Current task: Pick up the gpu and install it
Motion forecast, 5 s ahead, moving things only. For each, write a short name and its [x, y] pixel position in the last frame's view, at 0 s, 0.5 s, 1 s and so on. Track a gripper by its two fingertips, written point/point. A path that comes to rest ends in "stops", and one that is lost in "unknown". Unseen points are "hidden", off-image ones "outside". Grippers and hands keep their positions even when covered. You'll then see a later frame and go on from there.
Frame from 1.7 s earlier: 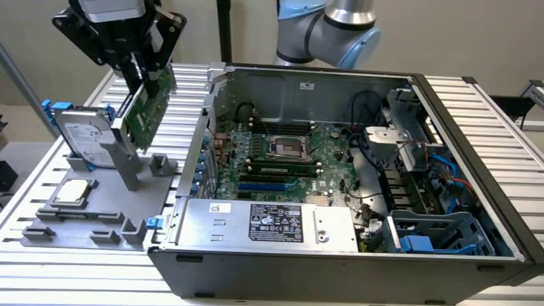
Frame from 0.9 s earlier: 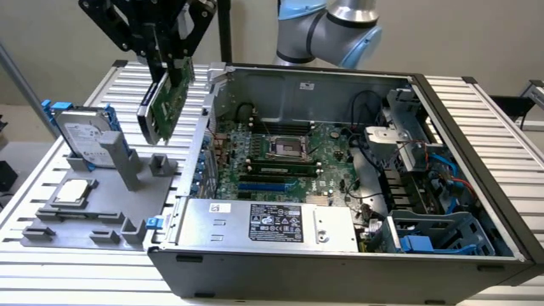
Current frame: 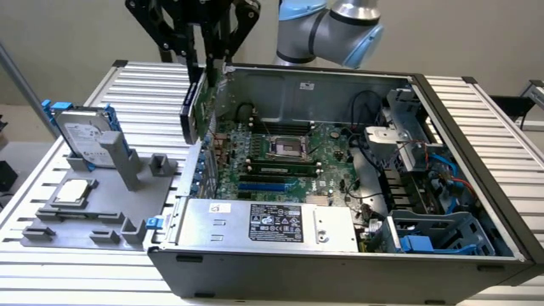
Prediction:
green graphics card with black cooler: [201, 101] [216, 103] [232, 105] [253, 108] [275, 112] [286, 115] [294, 117] [297, 118] [299, 118] [302, 119] [304, 120]
gripper: [209, 84]/[196, 83] [227, 85]/[214, 84] [246, 85]/[232, 84] [264, 89]/[250, 88] [280, 94]/[267, 93] [293, 98]/[280, 97] [301, 101]/[289, 100] [306, 104]/[294, 103] stops

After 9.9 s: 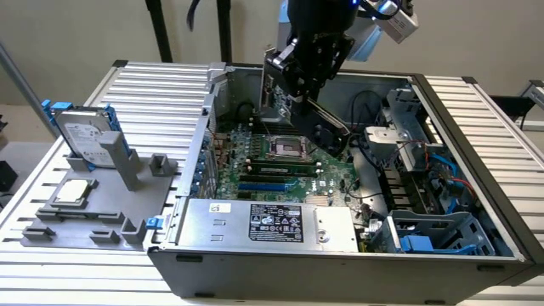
green graphics card with black cooler: [305, 120] [305, 120] [304, 120] [304, 121] [303, 121] [303, 122] [302, 123] [302, 123] [301, 124] [297, 127] [288, 131]
gripper: [307, 108]/[299, 112] [307, 108]/[300, 113] [306, 109]/[300, 115] [306, 110]/[300, 116] [305, 112]/[301, 118] [304, 113]/[301, 120] [304, 115]/[301, 122] [303, 117]/[302, 124] [302, 118]/[302, 125] [301, 120]/[302, 127] [292, 124]/[293, 131]

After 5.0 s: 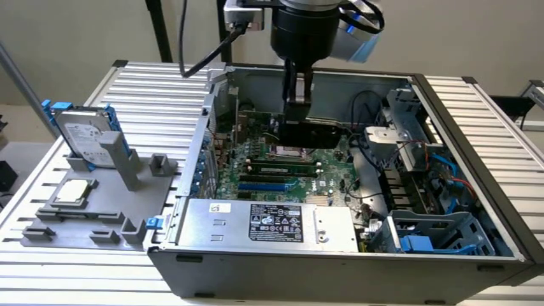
green graphics card with black cooler: [288, 131] [278, 136] [273, 141] [271, 146] [269, 149] [268, 152] [266, 155] [263, 158] [262, 161] [261, 164] [260, 167]
gripper: [292, 124]/[293, 131] [280, 129]/[280, 136] [274, 136]/[273, 143] [273, 141]/[273, 148] [273, 144]/[273, 152] [272, 147]/[272, 155] [269, 149]/[269, 157] [266, 151]/[266, 159] [266, 155]/[265, 163] [265, 159]/[264, 167] [265, 162]/[264, 169]

